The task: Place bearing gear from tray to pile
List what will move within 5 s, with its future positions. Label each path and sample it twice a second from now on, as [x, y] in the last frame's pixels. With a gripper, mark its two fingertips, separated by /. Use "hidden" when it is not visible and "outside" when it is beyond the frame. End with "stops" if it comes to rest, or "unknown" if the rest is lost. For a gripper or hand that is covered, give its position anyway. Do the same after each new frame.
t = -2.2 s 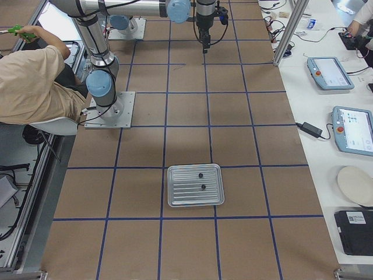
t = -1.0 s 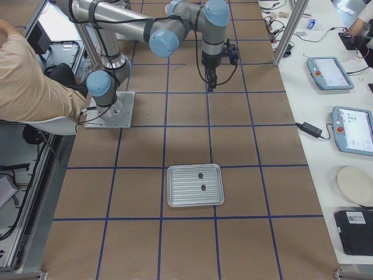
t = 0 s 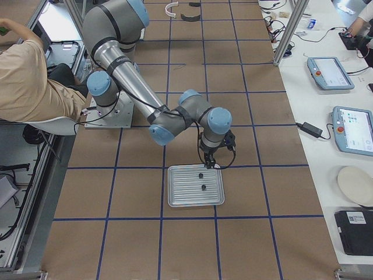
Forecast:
small black bearing gear: [200, 176] hidden hidden hidden hidden hidden hidden [224, 99] [214, 65] [206, 58] hidden
robot's right gripper: [202, 149]/[206, 167] [198, 167]/[202, 183] [199, 170]/[201, 182] [199, 171]/[201, 182] [199, 172]/[201, 180] [201, 172]/[202, 176] [216, 143]/[217, 147] [224, 95]/[224, 98] [214, 63]/[214, 65] [203, 51]/[203, 54] [205, 50]/[206, 59]

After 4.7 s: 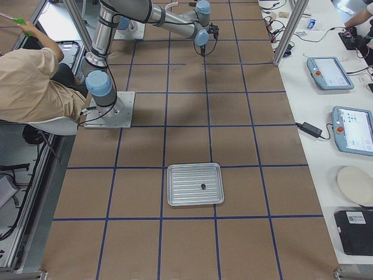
small black bearing gear: [203, 55] hidden hidden hidden hidden [203, 56] [203, 54] [203, 50] [206, 30] [210, 10] [203, 8]
robot's left gripper: outside/[196, 2] outside/[201, 6] [204, 17]/[205, 25] [206, 39]/[207, 47] [205, 49]/[205, 57] [204, 52]/[204, 57] [202, 54]/[202, 57] [203, 48]/[203, 51] [211, 25]/[211, 27] [209, 8]/[209, 10] [202, 7]/[202, 9]
robot's right gripper: [202, 50]/[202, 55] [210, 55]/[212, 65] [226, 84]/[227, 95] [224, 125]/[225, 139] [206, 159]/[208, 176] [203, 175]/[205, 192] [203, 177]/[206, 192] [204, 179]/[206, 191] [204, 180]/[205, 190] [203, 181]/[205, 189] [204, 183]/[205, 188]

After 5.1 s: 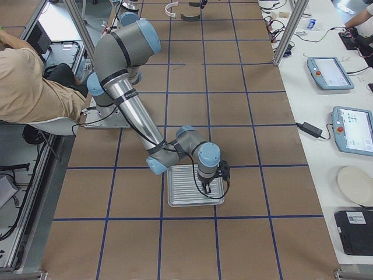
small black bearing gear: hidden hidden hidden hidden [208, 59] [198, 54] stops
robot's left gripper: [201, 7]/[201, 9] [197, 7]/[197, 9] [194, 10]/[193, 12] [191, 11]/[191, 12] [191, 12]/[191, 13] [191, 12]/[191, 13] [192, 8]/[192, 13] outside/[203, 5] [213, 9]/[214, 16] [211, 28]/[210, 36] [203, 44]/[203, 51]
robot's right gripper: [204, 184]/[205, 188] [207, 177]/[207, 182] [223, 131]/[223, 135] [225, 80]/[225, 83] [207, 54]/[206, 56] [198, 51]/[197, 54] [206, 45]/[204, 55] [214, 48]/[214, 60] [208, 37]/[208, 48] [205, 36]/[205, 48] [203, 39]/[203, 50]

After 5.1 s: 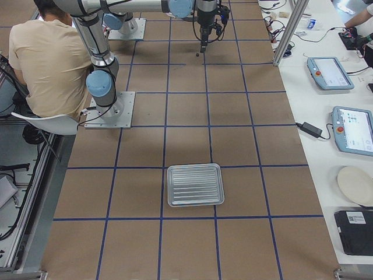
robot's left gripper: [201, 45]/[201, 52] [199, 49]/[199, 56] [198, 51]/[198, 56] [198, 53]/[198, 55] [210, 38]/[210, 39] [215, 13]/[215, 14] [203, 3]/[203, 5] [197, 6]/[197, 8] [194, 9]/[194, 11] stops

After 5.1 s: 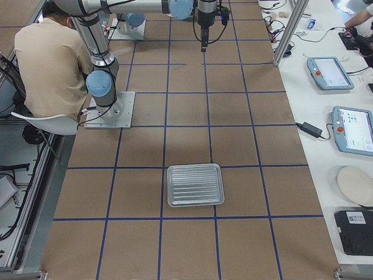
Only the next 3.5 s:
robot's left gripper: [192, 11]/[192, 12] [192, 10]/[192, 12] [193, 5]/[193, 10] outside outside outside outside outside

